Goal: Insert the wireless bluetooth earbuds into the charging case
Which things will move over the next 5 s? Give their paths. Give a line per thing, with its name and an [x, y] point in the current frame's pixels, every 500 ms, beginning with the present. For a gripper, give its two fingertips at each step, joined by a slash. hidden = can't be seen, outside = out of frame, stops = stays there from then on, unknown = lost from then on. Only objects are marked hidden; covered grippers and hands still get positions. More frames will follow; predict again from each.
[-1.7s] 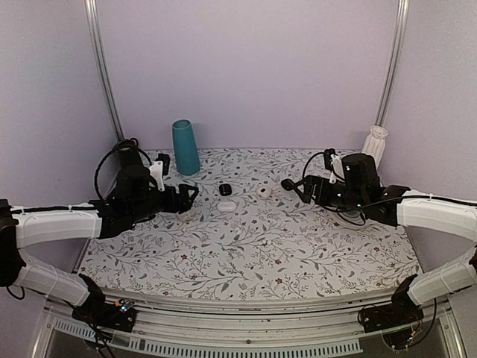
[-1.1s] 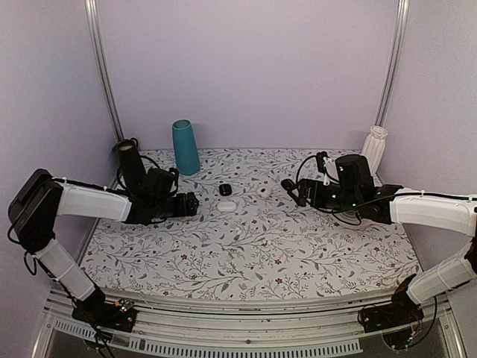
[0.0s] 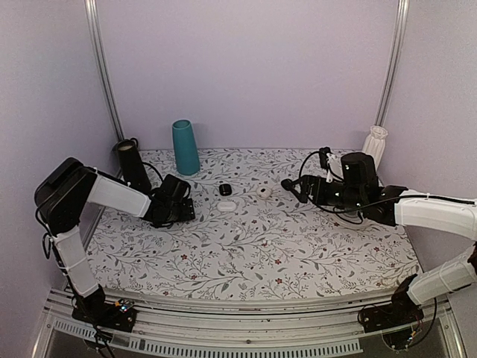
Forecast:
white earbud charging case: hidden hidden hidden [209, 191] [224, 187] [233, 184] [235, 184] [236, 184] [242, 185] [243, 192] [241, 197]
robot's left gripper: [171, 213]/[191, 210] [171, 214]/[187, 211] [180, 214]/[191, 212] [197, 197]/[207, 196] [221, 185]/[230, 191] [233, 183]/[242, 192] [234, 183]/[244, 192] [233, 183]/[244, 194] [232, 183]/[246, 202] [225, 188]/[227, 202] [233, 196]/[228, 205]
robot's right gripper: [289, 185]/[312, 189] [290, 184]/[312, 188] [288, 182]/[308, 187] [279, 187]/[296, 194] [251, 179]/[266, 187] [240, 183]/[251, 188] [238, 185]/[243, 188] [239, 186]/[242, 188] [245, 185]/[248, 186] [250, 195]/[253, 193] [248, 197]/[249, 194]

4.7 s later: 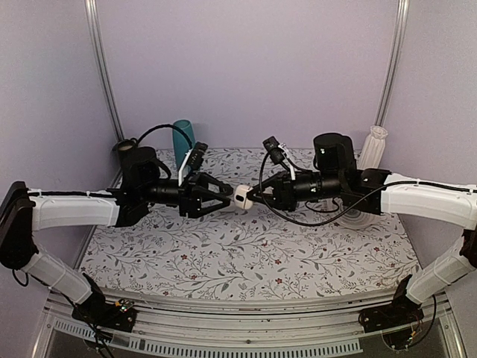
white earbud charging case: [243, 197] [240, 197] [238, 198] [237, 196] [233, 173] [233, 160] [235, 160] [236, 161] [237, 161] [237, 161] [243, 171]
robot's left gripper: [232, 191]/[229, 202] [235, 196]/[231, 204] [239, 200]/[235, 205] [238, 199]/[237, 202] [230, 167]/[229, 168] [235, 161]/[234, 162] [237, 164]/[236, 165] [238, 163]/[237, 165] [238, 164]/[237, 165] [238, 163]/[238, 165] [235, 171]/[234, 178]
robot's right gripper: [249, 195]/[251, 193] [246, 196]/[247, 193] [243, 197]/[244, 194] [240, 196]/[246, 188] [246, 178]/[255, 172] [240, 169]/[250, 165] [251, 159]/[263, 159] [249, 163]/[258, 163] [246, 166]/[250, 167] [246, 166]/[247, 166] [253, 165]/[254, 165]

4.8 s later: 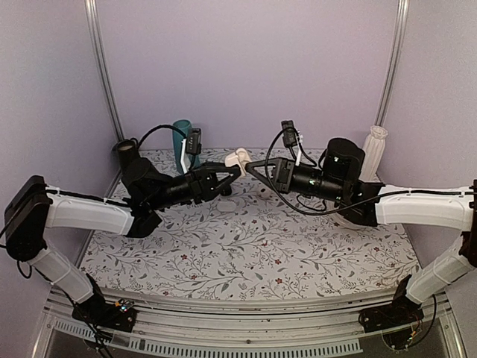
white earbud charging case: [238, 162] [250, 182] [254, 186] [251, 188] [248, 189] [247, 189] [246, 189] [246, 190] [244, 194] [236, 195] [211, 185]
robot's left gripper: [240, 167]/[240, 171] [237, 180]/[237, 190] [238, 190]/[238, 203] [242, 194]/[242, 206] [242, 193]/[243, 204] [242, 193]/[243, 203] [242, 194]/[243, 202] [242, 194]/[243, 200] [239, 199]/[239, 205] [234, 201]/[234, 206] [214, 188]/[216, 192]
robot's right gripper: [247, 167]/[247, 167] [258, 176]/[259, 176] [263, 182]/[263, 181] [259, 183]/[260, 182] [257, 185]/[257, 183] [254, 184]/[255, 183] [254, 182]/[255, 181] [254, 185]/[254, 184] [247, 186]/[251, 180] [242, 182]/[248, 176] [249, 187]/[257, 181]

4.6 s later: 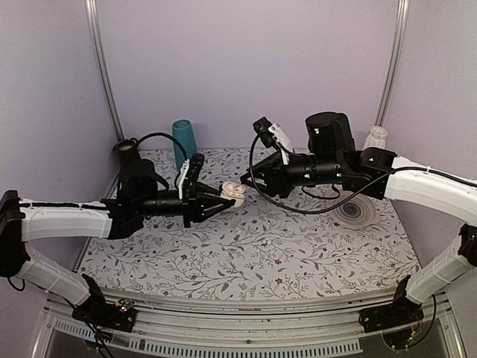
white earbud charging case: [233, 194] [205, 183] [178, 172] [152, 162] [145, 161] [141, 160] [141, 161] [141, 162] [141, 162] [142, 162] [148, 169]
robot's left gripper: [228, 198]/[229, 203] [208, 184]/[210, 187] [178, 176]/[182, 177] [149, 166]/[153, 165] [143, 165]/[147, 163] [142, 165]/[145, 164] [142, 166]/[145, 165] [141, 166]/[145, 165] [141, 166]/[145, 165] [142, 166]/[145, 165] [152, 173]/[155, 172]
robot's right gripper: [241, 180]/[248, 174] [251, 192]/[260, 186] [231, 211]/[241, 207] [182, 218]/[191, 212] [167, 236]/[175, 230] [168, 245]/[175, 239] [168, 248]/[175, 242] [168, 249]/[176, 241] [168, 250]/[176, 242] [169, 249]/[176, 242] [186, 249]/[192, 244]

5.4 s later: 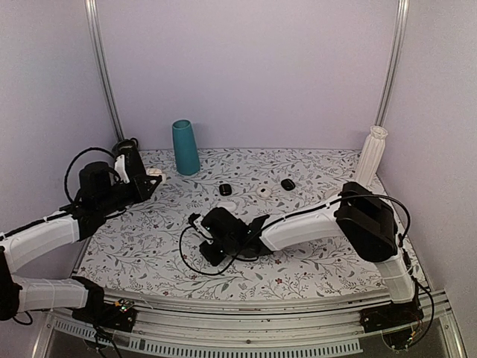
white earbud charging case: [156, 177] [149, 204] [149, 223] hidden [170, 235] [208, 228] [225, 220] [213, 192] [219, 185] [221, 192] [218, 187]
robot's left gripper: [156, 181]/[160, 180] [145, 225]/[149, 222] [154, 223]/[157, 220] [153, 233]/[155, 229] [181, 222]/[182, 218] [209, 224]/[210, 219] [227, 228]/[229, 224] [210, 196]/[212, 193] [218, 183]/[218, 186] [216, 194]/[215, 198] [215, 193]/[215, 198]
robot's right gripper: [202, 250]/[209, 244] [215, 234]/[223, 229] [231, 231]/[238, 226] [240, 224]/[248, 219] [246, 220]/[254, 215] [259, 221]/[267, 216] [260, 219]/[268, 215] [251, 208]/[259, 204] [228, 189]/[239, 182] [225, 184]/[235, 179] [227, 181]/[237, 177]

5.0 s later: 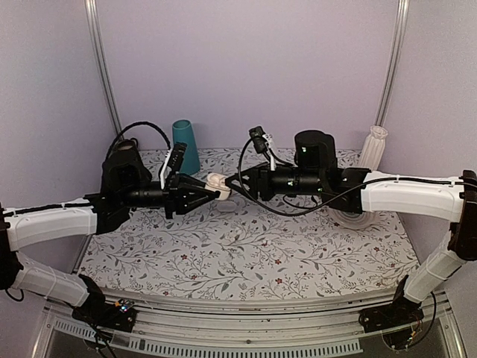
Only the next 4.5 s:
white earbud charging case: [218, 186] [199, 167] [188, 167] [185, 168] stops
robot's left gripper: [214, 190]/[214, 195] [195, 172]/[198, 175] [184, 172]/[187, 174] [182, 174]/[185, 176] stops
robot's right gripper: [227, 182]/[237, 177] [232, 186]/[243, 184] [232, 221]/[242, 221] [229, 234]/[239, 234] [229, 240]/[238, 240] [227, 239]/[238, 237] [227, 241]/[237, 238] [230, 242]/[237, 239] [230, 242]/[236, 238] [234, 244]/[237, 241]

